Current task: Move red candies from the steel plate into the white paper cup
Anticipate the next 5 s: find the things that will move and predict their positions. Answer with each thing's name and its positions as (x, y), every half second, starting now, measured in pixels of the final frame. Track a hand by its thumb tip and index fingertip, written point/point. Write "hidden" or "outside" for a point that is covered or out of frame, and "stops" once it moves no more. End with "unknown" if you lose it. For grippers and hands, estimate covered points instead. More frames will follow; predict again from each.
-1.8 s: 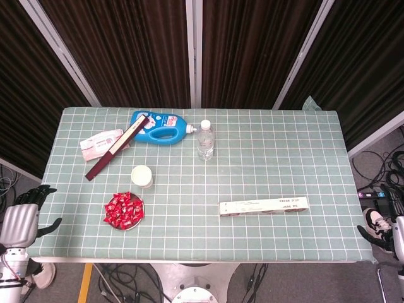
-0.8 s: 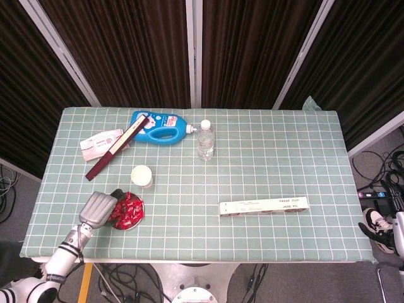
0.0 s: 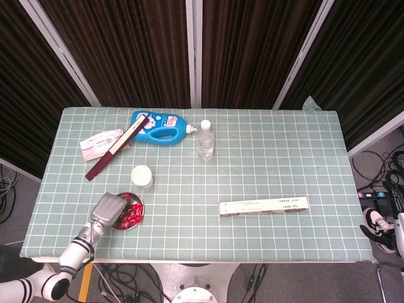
red wrapped candy: (127, 205) (124, 204) (126, 193) (139, 178) (144, 176) stops
left robot hand: (125, 210)/(129, 203) (125, 208)/(128, 202) (128, 195)/(132, 190) (141, 180)/(144, 176) (141, 176)/(145, 165) (132, 184)/(137, 164) (106, 217)/(116, 190) (108, 223)/(116, 202) (109, 221)/(116, 206) (112, 216)/(116, 208) (119, 207)/(122, 202)
right robot hand: (360, 226)/(385, 183) (363, 227)/(387, 184) (365, 228)/(390, 186) (369, 230)/(395, 188) (370, 230)/(396, 189) (369, 229)/(395, 188) (364, 226)/(389, 186) stops

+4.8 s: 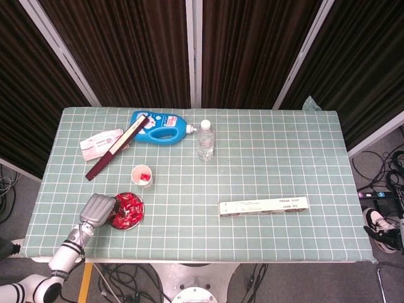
red wrapped candy: (112, 211) (124, 194) (141, 180) (141, 179) (141, 179) (141, 179) (141, 179) (141, 179) (141, 179) (141, 179) hidden
red wrapped candy: (137, 215) (137, 215) (137, 215) (137, 215) (137, 215) (137, 215) (137, 215) (135, 215) (133, 212) (136, 189) (145, 175)
left robot hand: (114, 213)/(117, 210) (126, 197)/(129, 191) (143, 183)/(146, 177) (141, 182)/(148, 170) (125, 193)/(131, 177) (131, 226)/(139, 210) (134, 223)/(139, 212) (134, 220)/(137, 212) (134, 214)/(137, 209) (138, 191)/(141, 186) (147, 179)/(150, 172)

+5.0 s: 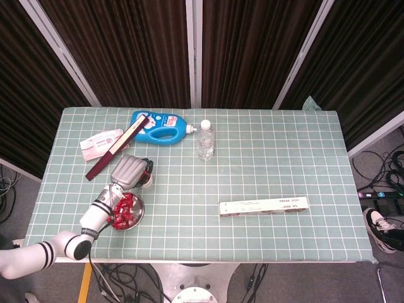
red wrapped candy: (128, 217) (128, 217) (129, 217) (132, 218) (132, 217) (134, 218) (134, 198) (137, 176) stops
left robot hand: (147, 179)/(150, 172) (128, 198)/(136, 183) (122, 218)/(131, 201) (126, 222)/(131, 208) (126, 222)/(129, 212) (128, 220)/(131, 213) (129, 200)/(132, 194) (135, 179)/(138, 172) (131, 183)/(134, 171) (118, 198)/(122, 181) (117, 220)/(125, 200)

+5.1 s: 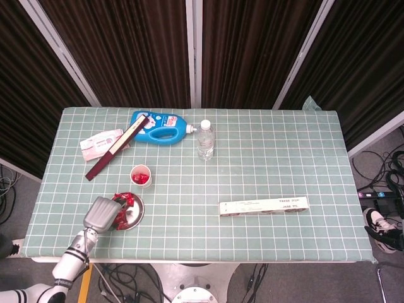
red wrapped candy: (119, 213) (121, 214) (122, 214) (123, 212) (126, 200) (139, 177) (143, 173) stops
left robot hand: (117, 224)/(125, 204) (117, 223)/(126, 206) (120, 220)/(126, 208) (122, 217)/(126, 207) (126, 205)/(130, 195) (139, 181)/(142, 172) (131, 187)/(138, 174) (113, 205)/(119, 187) (115, 215)/(118, 199) (120, 213)/(123, 202) (118, 212)/(121, 203)

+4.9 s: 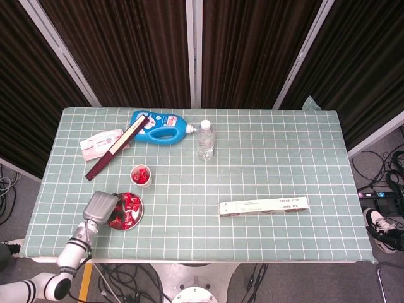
red wrapped candy: (117, 208) (118, 205) (135, 177) (138, 176) (138, 176) (138, 176) (138, 176) (138, 176) (138, 176) (138, 176) hidden
red wrapped candy: (111, 216) (111, 216) (111, 215) (111, 215) (111, 215) (112, 215) (112, 215) (114, 214) (117, 212) (126, 195) (145, 175)
left robot hand: (118, 212)/(121, 203) (119, 209)/(122, 200) (136, 181)/(140, 172) (137, 182)/(144, 164) (118, 207)/(124, 186) (110, 220)/(117, 202) (111, 221)/(118, 206) (113, 219)/(118, 209) (117, 216)/(121, 209) (129, 198)/(132, 191) (146, 179)/(149, 172)

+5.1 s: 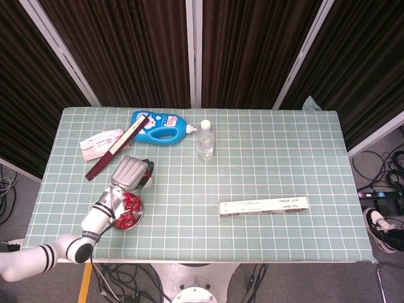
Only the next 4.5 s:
red wrapped candy: (128, 217) (128, 217) (128, 217) (128, 217) (128, 217) (128, 217) (125, 205) (133, 180) (139, 174) (140, 175)
left robot hand: (148, 176)/(151, 170) (134, 185)/(142, 163) (119, 214)/(126, 194) (124, 227)/(131, 208) (124, 225)/(129, 210) (127, 223)/(132, 212) (124, 210)/(129, 200) (131, 185)/(135, 176) (135, 178)/(140, 168) (127, 175)/(133, 158)
right robot hand: (371, 230)/(396, 189) (368, 228)/(394, 187) (362, 226)/(388, 184) (363, 227)/(388, 185) (363, 227)/(388, 185) (363, 227)/(389, 185) (364, 226)/(389, 185) (365, 226)/(391, 186) stops

